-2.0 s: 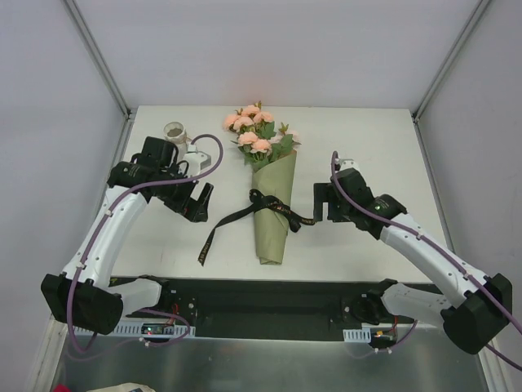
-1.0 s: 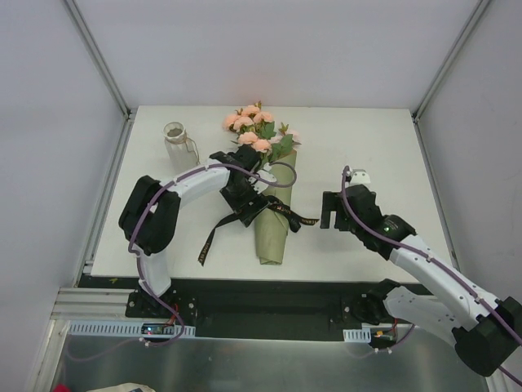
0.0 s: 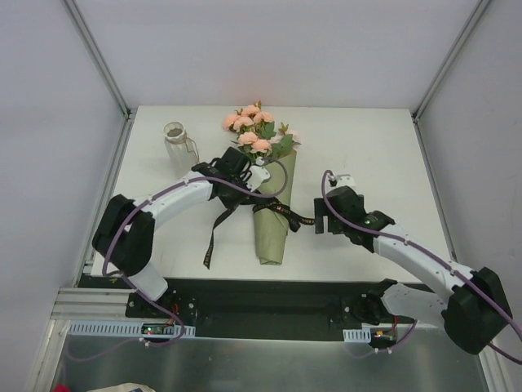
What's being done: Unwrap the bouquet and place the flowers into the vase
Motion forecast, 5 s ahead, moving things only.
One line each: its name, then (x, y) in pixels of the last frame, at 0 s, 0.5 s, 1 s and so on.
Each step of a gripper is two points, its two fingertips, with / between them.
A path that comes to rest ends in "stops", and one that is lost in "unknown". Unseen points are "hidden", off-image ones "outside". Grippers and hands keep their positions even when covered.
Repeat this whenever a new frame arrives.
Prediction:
black ribbon with gold lettering: (258, 215) (251, 214) (247, 210) (238, 209) (237, 209) (236, 210) (235, 210) (234, 209) (239, 208) (241, 211) (247, 216)
green and orange wrapping paper: (272, 204) (272, 204) (271, 204) (259, 205) (257, 205) (256, 206) (255, 206) (252, 206) (253, 206) stops
peach flower stem: (260, 175) (260, 175) (260, 175) (254, 176) (253, 176) stops
robot's left gripper: (236, 205)/(236, 205) (222, 201)/(222, 202) (204, 188)/(204, 188) (201, 184)/(201, 185) (202, 185)/(202, 185) (202, 185)/(202, 186) (202, 185)/(202, 186) (201, 187)/(201, 188) (204, 185)/(205, 185) (134, 191)/(146, 195) (112, 185)/(144, 196)
robot's right gripper: (319, 223)/(346, 220) (302, 225)/(326, 215) (294, 220)/(317, 209) (275, 222)/(293, 208) (267, 218)/(269, 216) (282, 217)/(282, 217) (272, 228)/(287, 214) (274, 214)/(276, 211) (313, 192)/(313, 192) (378, 187)/(390, 191) (304, 206)/(334, 197)

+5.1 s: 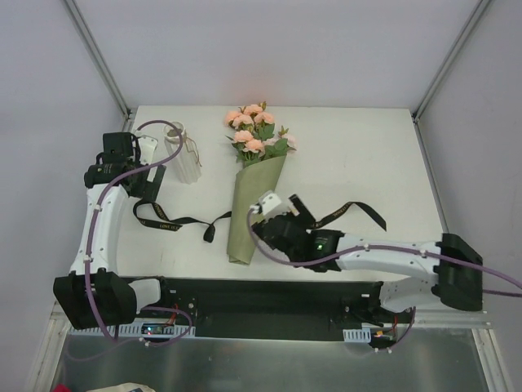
green and orange wrapping paper: (257, 207) (257, 207) (259, 206) (263, 205) (270, 201) (269, 201) (281, 204) (293, 207) (302, 211) stops
robot's left gripper: (119, 184)/(150, 195) (133, 188)/(163, 199) (135, 189)/(164, 199) (135, 189)/(164, 199) (135, 189)/(164, 199) (135, 189)/(164, 199) (135, 191)/(165, 201) (136, 191)/(165, 201) (138, 183)/(168, 195) (138, 180)/(168, 192) (138, 185)/(167, 197)
robot's right gripper: (272, 226)/(296, 208) (233, 254)/(246, 228) (235, 260)/(246, 235) (245, 248)/(259, 226) (260, 238)/(285, 221) (253, 243)/(273, 224) (267, 206)/(294, 194) (285, 206)/(319, 207) (325, 170)/(358, 185) (340, 112)/(372, 129) (348, 112)/(382, 117)

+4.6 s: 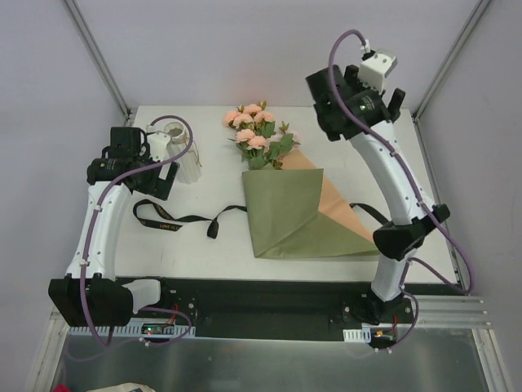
green and orange wrapping paper: (303, 212) (303, 212) (302, 213) (300, 214) (293, 214) (285, 213) (278, 213) stops
robot's left gripper: (137, 180)/(167, 192) (139, 185)/(168, 197) (139, 178)/(169, 188) (137, 172)/(168, 182) (122, 163)/(155, 169) (118, 160)/(153, 166) (206, 181)/(227, 197) (227, 181)/(244, 193) (237, 187)/(242, 191) (238, 186)/(238, 186) (240, 231)/(241, 232)
robot's right gripper: (369, 97)/(399, 113) (332, 134)/(363, 137) (310, 180)/(324, 183) (269, 187)/(273, 187) (203, 201)/(221, 194) (213, 183)/(235, 176) (285, 160)/(308, 161) (296, 164)/(317, 164) (297, 161)/(316, 161) stops

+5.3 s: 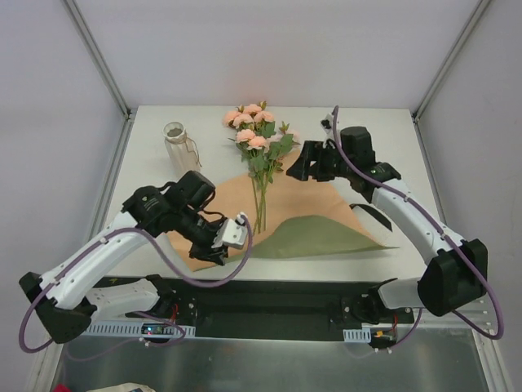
green and orange wrapping paper: (276, 216) (274, 236) (272, 255) stops
peach flower stem: (257, 173) (257, 173) (257, 173) (257, 173) (257, 173) (257, 173) (257, 168) (253, 169) (243, 181) stops
robot's left gripper: (228, 257)/(226, 263) (229, 259)/(208, 293) (214, 183)/(221, 218) (168, 179)/(190, 188) (161, 194)/(185, 202) (156, 197)/(181, 204) (157, 200)/(182, 207) (147, 196)/(173, 196) (142, 199)/(167, 197) stops
robot's right gripper: (287, 172)/(305, 172) (277, 213)/(295, 208) (260, 155)/(275, 152) (257, 182)/(265, 180) (258, 189)/(266, 186) (258, 189)/(266, 186) (263, 185)/(264, 185) (263, 149)/(264, 149) (246, 163)/(263, 158) (246, 193)/(259, 187) (245, 198)/(255, 193)

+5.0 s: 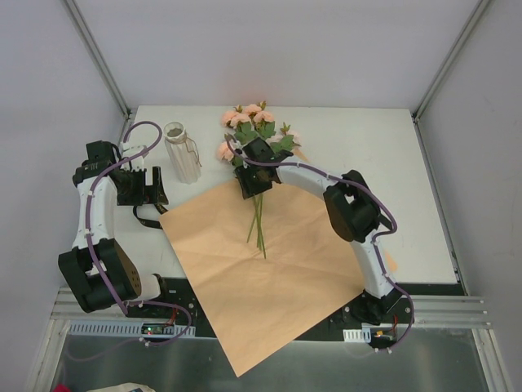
peach flower stem: (243, 181) (239, 185) (236, 184) (228, 154) (202, 80) (185, 46) (178, 55) (167, 81) (171, 125) (187, 118) (193, 117)
robot's right gripper: (245, 198)/(255, 193) (240, 202)/(249, 197) (246, 198)/(246, 198) (243, 175)/(243, 174) (203, 102)/(204, 102) (183, 60)/(183, 60) (180, 71)/(180, 70) (170, 103)/(170, 102) (177, 142)/(194, 126) (227, 160)/(249, 149) (237, 172)/(254, 166)

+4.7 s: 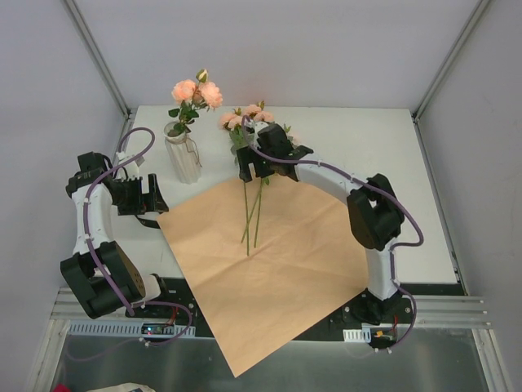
pale pink flower stem: (273, 168) (273, 168) (273, 168) (273, 168) (273, 168) (276, 168) (281, 168) (255, 131) (214, 77) (150, 80) (149, 78)
robot's left gripper: (144, 211)/(167, 208) (145, 211)/(167, 208) (146, 213)/(168, 210) (146, 213)/(168, 210) (146, 213)/(168, 210) (145, 212)/(167, 209) (144, 211)/(166, 209) (138, 206)/(160, 201) (129, 204)/(147, 192) (127, 207)/(145, 196) (129, 212)/(145, 201)
robot's right gripper: (240, 176)/(262, 168) (237, 170)/(252, 164) (251, 180)/(268, 176) (264, 168)/(281, 168) (268, 171)/(282, 173) (269, 169)/(276, 171) (276, 172)/(277, 172) (280, 120)/(281, 121) (216, 99)/(216, 98) (137, 100)/(137, 99) (145, 87)/(145, 86)

